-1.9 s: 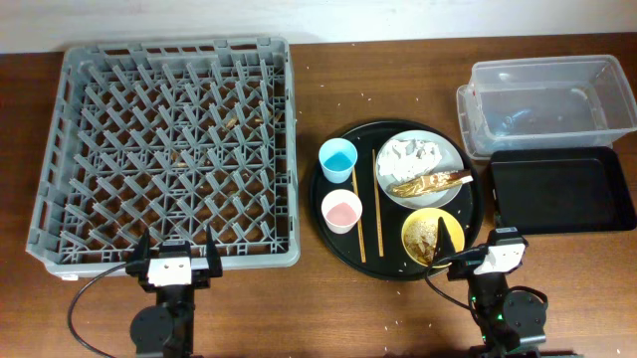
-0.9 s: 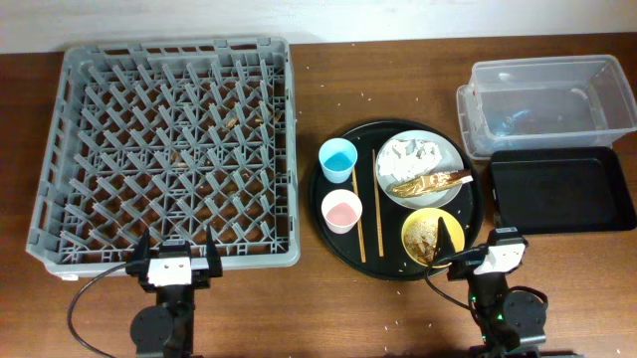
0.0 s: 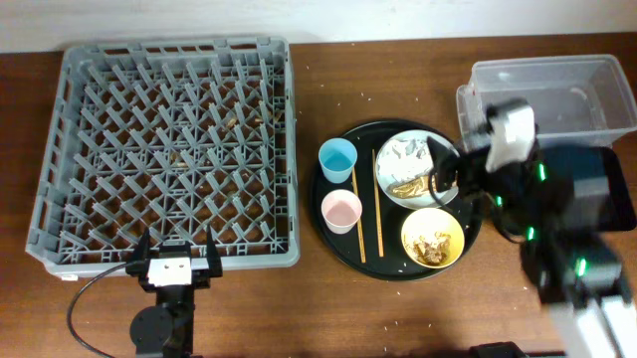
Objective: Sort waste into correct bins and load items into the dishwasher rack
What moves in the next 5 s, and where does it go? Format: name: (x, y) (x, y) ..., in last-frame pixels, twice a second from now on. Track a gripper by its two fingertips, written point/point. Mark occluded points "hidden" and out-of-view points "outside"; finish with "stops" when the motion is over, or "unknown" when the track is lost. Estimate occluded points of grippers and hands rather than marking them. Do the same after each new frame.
crumpled white napkin: (409, 159) (409, 159) (413, 158) (478, 122) (504, 118) (504, 118) (504, 118) (504, 118) (504, 118) (504, 118) hidden
gold foil wrapper: (430, 184) (430, 184) (430, 184) (431, 184) (431, 184) (430, 180) (426, 164) (533, 97) (544, 112) (548, 117) hidden
yellow bowl: (433, 238) (433, 238) (433, 238) (433, 238) (433, 238) (433, 238) (433, 238) (433, 238) (433, 238) (433, 238) (471, 168)
food scraps: (431, 245) (431, 245) (431, 245) (431, 245) (431, 245) (431, 245) (431, 245) (431, 245) (431, 245) (431, 245) (473, 179)
robot's right gripper: (429, 140)/(485, 120) (395, 146)/(434, 142) (392, 163)/(431, 159) (489, 73)/(489, 74) (496, 85)/(535, 103) (407, 188)/(437, 194) (430, 177)/(430, 177) (518, 87)/(562, 109) (396, 183)/(429, 183) (398, 245)/(408, 245) (419, 171)/(420, 171)

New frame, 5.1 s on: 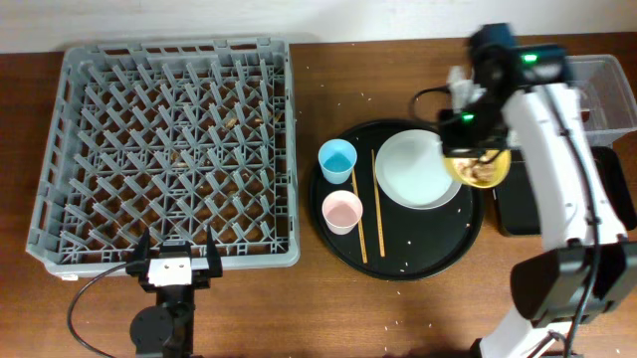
yellow bowl: (477, 157) (523, 172) (538, 168) (517, 181) (437, 229) (420, 238) stops
food scraps: (480, 169) (527, 202) (530, 207) (530, 207) (530, 207) (530, 207) (530, 207) (530, 207) (530, 207) (530, 207) hidden
pink cup: (341, 211) (341, 211) (341, 211) (341, 211) (341, 211) (341, 211) (343, 211) (355, 199) (374, 141) (360, 133) (317, 120)
robot's left gripper: (149, 231)/(206, 227) (150, 231)/(206, 227) (150, 231)/(206, 227) (149, 231)/(206, 227) (150, 230)/(206, 227) (150, 230)/(206, 227) (150, 230)/(206, 227) (150, 230)/(206, 227) (150, 230)/(206, 227) (153, 133)/(212, 138) (296, 130)/(295, 101)
robot's right gripper: (442, 155)/(442, 155) (524, 162)/(524, 163) (560, 156)/(559, 156) (488, 173)/(489, 173) (393, 241)/(410, 241) (373, 173)/(391, 175) (362, 188)/(380, 189) (366, 215)/(367, 215) (401, 153)/(401, 153) (378, 157)/(379, 157) (356, 100)/(356, 100)

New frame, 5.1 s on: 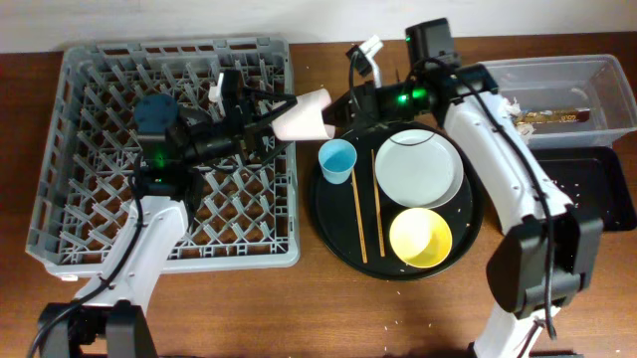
pink cup: (304, 116) (281, 126) (274, 151) (269, 188) (266, 208) stops
blue cup: (337, 160) (337, 160) (337, 160) (337, 160) (345, 132) (329, 91) (297, 82) (289, 97) (276, 127) (263, 154) (263, 154)
robot's left gripper: (297, 132)/(295, 102) (297, 126)/(296, 109) (204, 109)/(222, 91) (246, 191)/(281, 189) (216, 112)/(256, 100) (292, 91)/(307, 73) (306, 85)/(306, 73) (254, 126)/(282, 117) (244, 147)/(284, 146) (373, 142)/(404, 148) (385, 205)/(408, 219)
robot's right gripper: (322, 118)/(322, 118) (309, 126)/(309, 126) (376, 130)/(400, 137) (384, 141)/(412, 146) (353, 159)/(362, 159) (348, 71)/(348, 71) (311, 84)/(311, 84) (375, 106)/(399, 117) (394, 126)/(423, 133) (495, 101)/(528, 115) (498, 104)/(532, 117)

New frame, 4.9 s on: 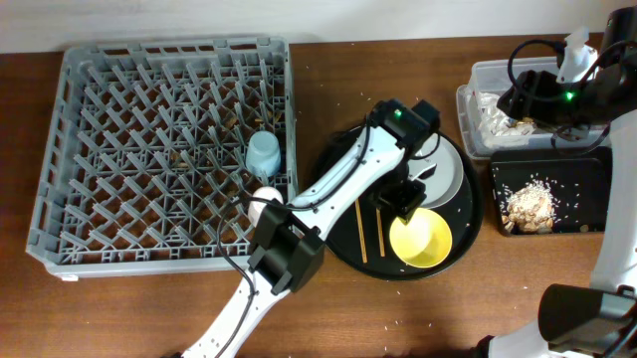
yellow bowl: (420, 238) (384, 176) (297, 91) (249, 62) (255, 71) (264, 99) stops
pale grey plate: (419, 169) (416, 166) (413, 164) (413, 164) (413, 164) (413, 164) (416, 166) (406, 155) (290, 56) (203, 68) (207, 71)
robot's left gripper: (385, 208)/(410, 223) (395, 217)/(395, 217) (236, 42)/(236, 42) (223, 59)/(223, 59) (247, 69)/(258, 71) (295, 89)/(331, 96) (376, 147)/(404, 153) (385, 158)/(385, 158) (214, 45)/(214, 45) (141, 56)/(141, 56) (168, 61)/(168, 61)

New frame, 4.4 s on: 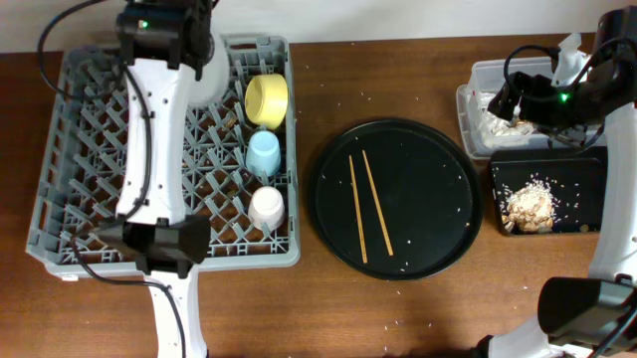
pale grey plate: (202, 68) (206, 71) (210, 74) (214, 77) (215, 77) (216, 78) (216, 78) hidden hidden hidden (216, 78)
wooden chopstick: (357, 209) (357, 209) (357, 209) (357, 209) (357, 209) (363, 203) (334, 171) (230, 139) (232, 151) (235, 162) (237, 169)
robot's left gripper: (143, 59)/(143, 59) (163, 59)/(163, 59) (176, 65)/(176, 65) (196, 85)/(221, 87) (341, 152)/(360, 154) (361, 200)/(364, 201) (347, 138)/(347, 138) (222, 126)/(222, 126) (236, 108)/(255, 108) (380, 159)/(395, 161) (378, 194)/(392, 196)

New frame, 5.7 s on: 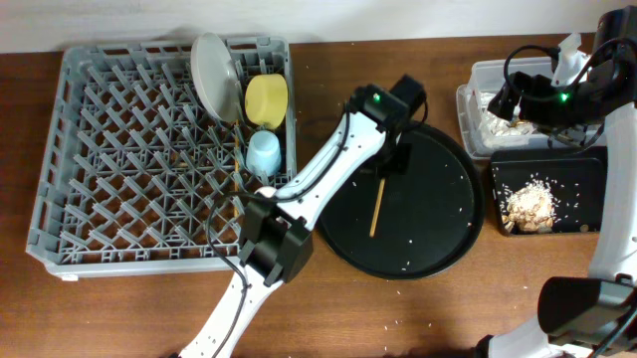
wooden chopstick: (381, 188) (282, 163) (227, 170) (222, 179) stops
robot's left gripper: (384, 182)/(384, 182) (274, 103)/(274, 103) (221, 160)/(238, 160) (205, 103)/(230, 101) (188, 106)/(247, 102) (188, 107)/(247, 102) (188, 107)/(247, 102) (188, 100)/(248, 96) (151, 231)/(201, 218) (147, 235)/(200, 224) (147, 235)/(200, 224)
robot's right gripper: (489, 108)/(536, 126) (489, 108)/(536, 126) (489, 108)/(536, 126) (489, 108)/(536, 126) (489, 108)/(536, 126) (466, 145)/(536, 121) (432, 224)/(484, 210) stops

